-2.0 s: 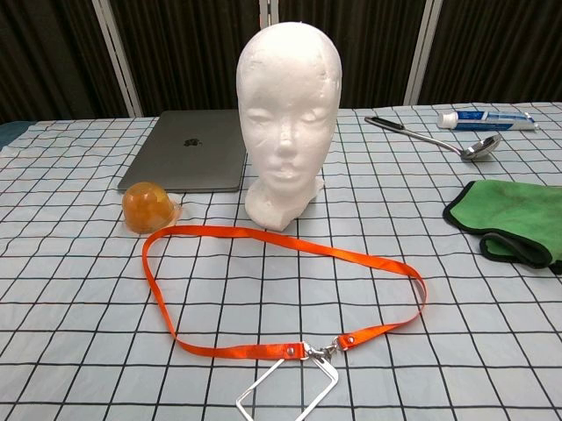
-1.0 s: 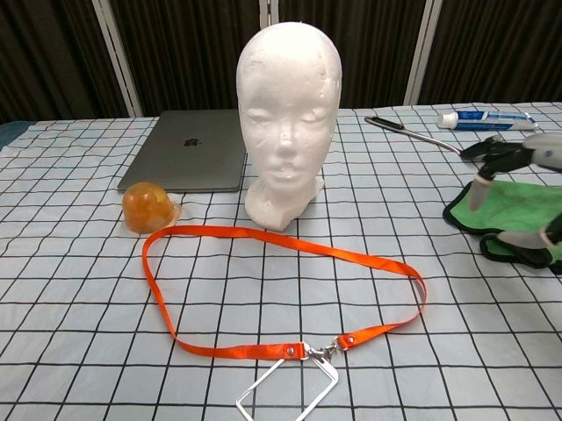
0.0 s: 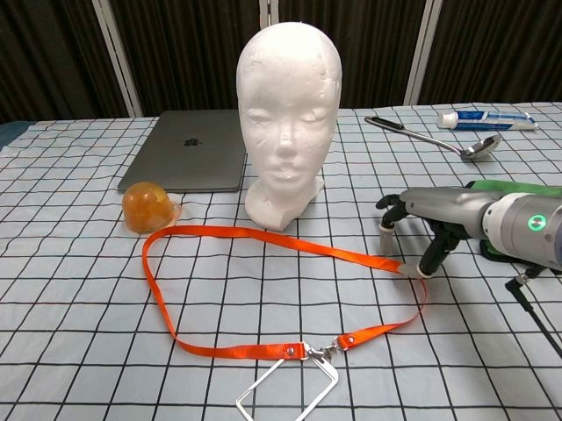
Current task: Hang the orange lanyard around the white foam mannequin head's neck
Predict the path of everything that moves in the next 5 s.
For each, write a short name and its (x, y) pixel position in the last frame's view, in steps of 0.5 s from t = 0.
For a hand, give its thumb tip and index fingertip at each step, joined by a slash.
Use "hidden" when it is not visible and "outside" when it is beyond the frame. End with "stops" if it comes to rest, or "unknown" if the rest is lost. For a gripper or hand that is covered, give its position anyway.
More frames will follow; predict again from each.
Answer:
orange lanyard with clear badge holder: (283, 314) (284, 315) (285, 316) (286, 315) (287, 316) (287, 317) (288, 317) (289, 318) (282, 302) (266, 237) (272, 150)
left robot hand: outside outside outside (67, 201)/(105, 131) (168, 205)/(190, 172) (203, 230)/(217, 216) (202, 237)/(212, 229) (201, 238)/(206, 232) (179, 200)/(184, 195) (147, 111)/(151, 104) (133, 35)/(134, 28)
right robot hand: (399, 268)/(386, 253) (398, 275)/(392, 263) (396, 275)/(394, 267) (400, 268)/(400, 262) (401, 269)/(402, 263) (400, 273)/(401, 267) (401, 274)/(403, 267) (402, 274)/(404, 267) (388, 242)/(389, 236) (362, 118)/(364, 111) (364, 34)/(367, 27)

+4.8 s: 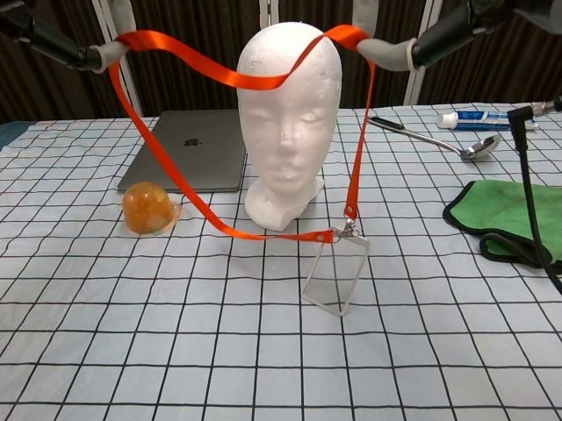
orange lanyard with clear badge holder: (268, 161) (279, 132) (289, 110) (296, 111) (296, 152) (293, 196) (293, 196) (293, 196) (293, 196) (294, 197) (295, 207)
left robot hand: (126, 46)/(127, 37) (143, 17)/(145, 14) (163, 0)/(165, 0) (186, 13)/(189, 4) (200, 48)/(199, 7) (165, 73)/(156, 2) (113, 78)/(104, 0) outside outside outside outside
right robot hand: (359, 46)/(363, 36) (371, 17)/(373, 13) (380, 0)/(381, 0) (386, 9)/(387, 5) (392, 36)/(392, 8) (439, 54)/(418, 11) (505, 98)/(446, 81) (464, 192)/(395, 180) (383, 225)/(329, 215) (369, 228)/(324, 223) (380, 249)/(329, 256)

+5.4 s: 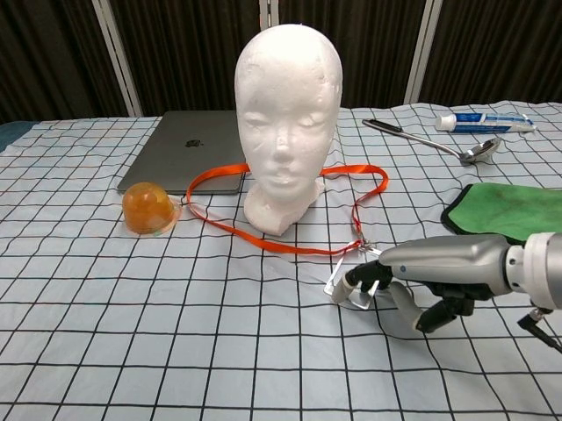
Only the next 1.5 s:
orange lanyard with clear badge holder: (297, 226) (299, 239) stops
right robot hand: (393, 284)/(335, 300) (426, 318)/(357, 342) (476, 286)/(387, 307) outside

